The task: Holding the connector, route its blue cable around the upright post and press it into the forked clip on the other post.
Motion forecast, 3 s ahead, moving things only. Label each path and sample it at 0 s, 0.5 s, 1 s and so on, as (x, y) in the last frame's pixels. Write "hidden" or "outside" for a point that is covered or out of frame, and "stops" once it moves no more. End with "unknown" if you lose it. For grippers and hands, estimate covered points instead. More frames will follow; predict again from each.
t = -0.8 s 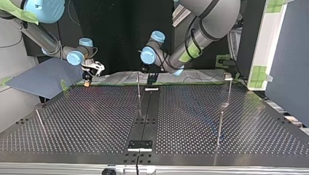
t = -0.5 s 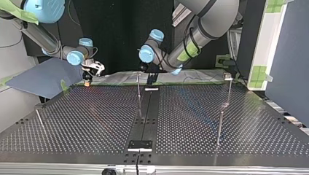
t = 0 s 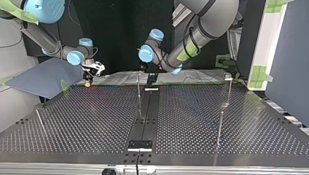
robot's left gripper: (141, 72) (140, 71) (140, 70) (143, 68) (148, 64) (153, 57) (159, 49)

